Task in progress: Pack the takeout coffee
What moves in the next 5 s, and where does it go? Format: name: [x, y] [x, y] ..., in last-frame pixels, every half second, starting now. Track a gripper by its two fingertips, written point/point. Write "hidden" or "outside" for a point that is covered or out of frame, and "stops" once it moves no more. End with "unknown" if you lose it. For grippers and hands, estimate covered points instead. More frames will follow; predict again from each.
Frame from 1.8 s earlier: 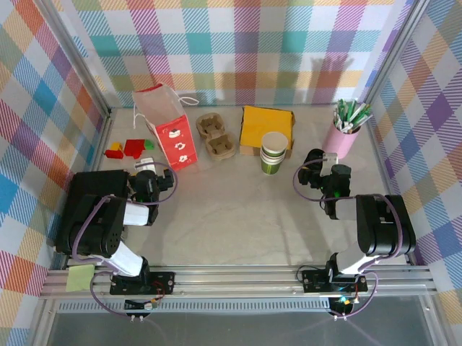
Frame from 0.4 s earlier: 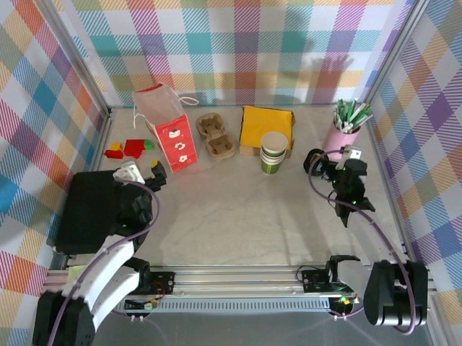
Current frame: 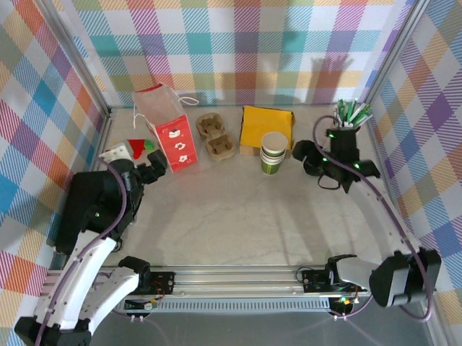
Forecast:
green paper cup: [274, 148] [274, 148] [274, 148] [274, 132] [254, 150] [242, 188] [242, 202] stops
robot's left gripper: [131, 164]/[158, 153] [166, 174]/[191, 168] [168, 172]/[193, 168] [162, 166]/[187, 161] [155, 166]/[182, 162] [157, 170]/[183, 166] [161, 170]/[186, 165] stops
robot's right gripper: [297, 151]/[319, 162] [280, 144]/[296, 149] [285, 143]/[287, 144] [289, 128]/[289, 128] [274, 132]/[274, 132] [253, 189]/[253, 189] [253, 195]/[253, 195] [249, 193]/[260, 192] [299, 158]/[312, 160] [305, 159]/[318, 161] [304, 152]/[316, 154]

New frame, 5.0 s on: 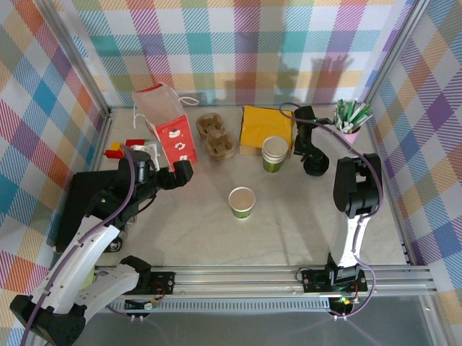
black cup lid: [316, 161] [316, 161] [317, 161] [319, 160] [321, 160] [315, 149] [292, 150] [272, 156] [270, 155] [262, 154] [235, 149]
robot's left gripper: [163, 169]/[188, 165] [163, 168]/[188, 164] [163, 168]/[188, 164] [164, 168]/[189, 164] [164, 168]/[189, 164] [174, 165]/[198, 163] [231, 155]/[253, 160] [250, 156]/[270, 163] [260, 155]/[268, 159] [254, 149]/[257, 150] [228, 151]/[230, 149]
robot's right gripper: [304, 152]/[316, 154] [309, 153]/[312, 153] [308, 154]/[313, 154] [309, 156]/[315, 157] [312, 157]/[314, 158] [309, 143]/[310, 143] [279, 144]/[280, 145] [261, 148]/[262, 149] [261, 144]/[261, 145] [272, 131]/[280, 138] [255, 171]/[263, 158]

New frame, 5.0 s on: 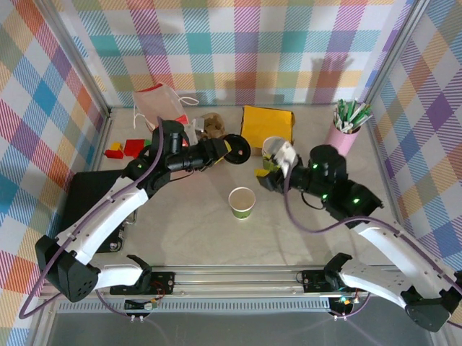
black cup lid: [235, 149] [238, 149] [240, 150] [242, 159] [244, 182] [244, 194] [245, 197] stops
robot's left gripper: [228, 151]/[231, 149] [228, 157]/[230, 154] [226, 157]/[229, 152] [195, 149]/[207, 140] [204, 170]/[216, 170] [206, 181]/[219, 180] [207, 181]/[220, 180] stops
robot's right gripper: [255, 170]/[264, 158] [237, 170]/[242, 156] [237, 168]/[238, 165] [257, 154]/[258, 152] [247, 176]/[247, 177] [246, 184]/[246, 185] [247, 189]/[249, 193] [249, 192]/[254, 198] [244, 192]/[254, 198] [241, 192]/[256, 197] [240, 195]/[256, 198]

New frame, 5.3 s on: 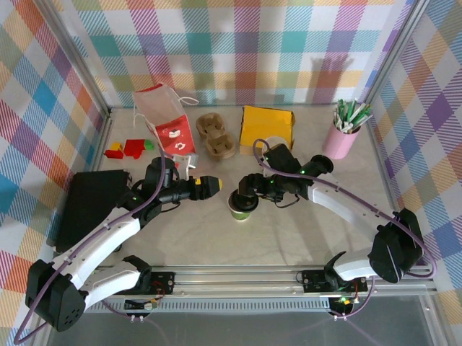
black cup lid: [245, 200] [244, 200] [239, 200] [238, 200] stops
robot's left gripper: [208, 183]/[221, 183] [207, 183]/[221, 184] [206, 185]/[220, 185] [204, 186]/[219, 186] [213, 197]/[227, 198] [217, 194]/[231, 195] stops
robot's right gripper: [241, 192]/[258, 196] [239, 193]/[257, 197] [233, 193]/[250, 196] [231, 192]/[248, 195] [244, 192]/[260, 196] [244, 197]/[260, 200] [243, 196]/[258, 200] [243, 196]/[257, 200] [243, 195]/[256, 200] [243, 190]/[258, 194] [242, 192]/[256, 195]

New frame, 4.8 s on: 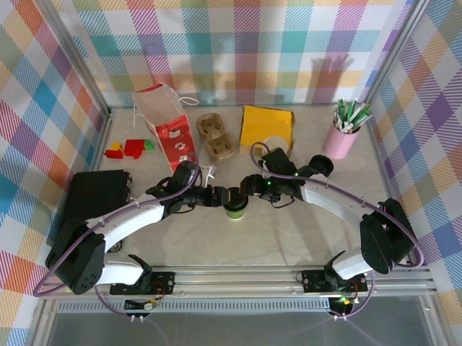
green paper cup: [235, 204] [235, 204] [235, 204] [235, 204] [235, 204] [235, 204] [236, 204] [271, 196] [316, 188] [342, 182] [342, 182]
black cup lid: [235, 199] [235, 199] [235, 199] [235, 199] [235, 199] [235, 199] [236, 199] [273, 192] [318, 185] [345, 178] [346, 178]
robot's left gripper: [218, 195]/[229, 196] [218, 196]/[229, 197] [218, 181]/[231, 182] [163, 179]/[182, 176] [159, 183]/[179, 181] [160, 186]/[180, 183] [160, 186]/[180, 183] [160, 186]/[180, 184] [160, 186]/[180, 183] [161, 185]/[180, 182] [166, 184]/[185, 181]
robot's right gripper: [243, 191]/[257, 195] [242, 191]/[257, 195] [240, 183]/[257, 185] [227, 196]/[248, 191] [225, 201]/[246, 193] [226, 203]/[246, 194] [227, 202]/[246, 195] [262, 192]/[281, 188] [308, 182]/[328, 184] [336, 174]/[356, 180] [337, 167]/[359, 175]

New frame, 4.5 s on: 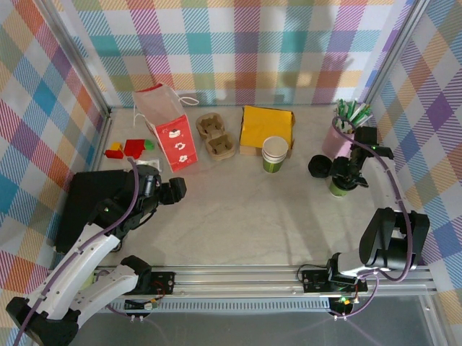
brown pulp cup carrier: [216, 135] [216, 135] [216, 135] [216, 135] [216, 135] [217, 135] [217, 135] [217, 135] [217, 133] [215, 129] [231, 114]
stack of pulp cup carriers: [216, 138] [216, 138] [216, 138] [216, 138] [216, 138] [217, 137] [217, 137] [217, 137] [217, 136] [209, 141] [207, 143]
robot's left gripper: [161, 185]/[180, 182] [166, 184]/[185, 181] [200, 170]/[218, 169] [214, 153]/[230, 149] [205, 149]/[217, 144] [209, 149]/[215, 146] [209, 148]/[215, 147] [210, 148]/[214, 147] [211, 145]/[213, 144] [214, 137]/[214, 137] [221, 121]/[221, 121]
robot's right gripper: [336, 174]/[356, 180] [337, 167]/[359, 175] [335, 143]/[357, 153] [309, 158]/[325, 170] [309, 157]/[324, 169] [309, 156]/[324, 168] [309, 156]/[324, 167] [308, 155]/[324, 167] [308, 155]/[323, 167] [310, 151]/[326, 162] [307, 143]/[322, 149]

